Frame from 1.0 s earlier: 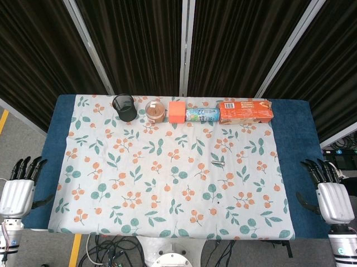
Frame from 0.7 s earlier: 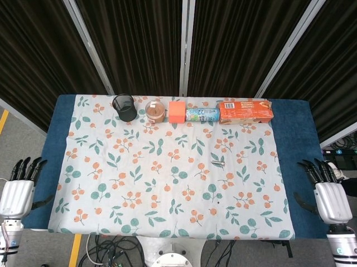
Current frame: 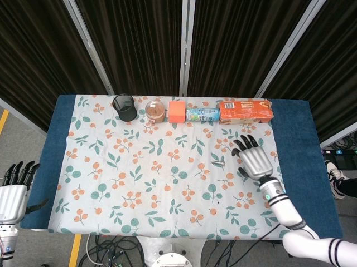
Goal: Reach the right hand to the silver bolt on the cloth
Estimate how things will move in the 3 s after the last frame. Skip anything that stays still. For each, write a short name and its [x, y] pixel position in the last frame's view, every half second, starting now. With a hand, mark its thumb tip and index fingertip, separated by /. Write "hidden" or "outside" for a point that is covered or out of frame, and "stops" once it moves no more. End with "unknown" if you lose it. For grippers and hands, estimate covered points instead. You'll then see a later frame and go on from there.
left robot hand: [48, 199]/[40, 164] [47, 200]/[39, 165] [47, 201]/[38, 166] [49, 200]/[41, 165] [54, 197]/[48, 163] [55, 199]/[51, 165] [55, 199]/[51, 164]
right robot hand: [239, 169]/[233, 155] [215, 164]/[211, 152] [214, 165]/[211, 158] [214, 165]/[213, 162] [219, 166]/[218, 162] [220, 168]/[220, 164] [222, 168]/[218, 155]

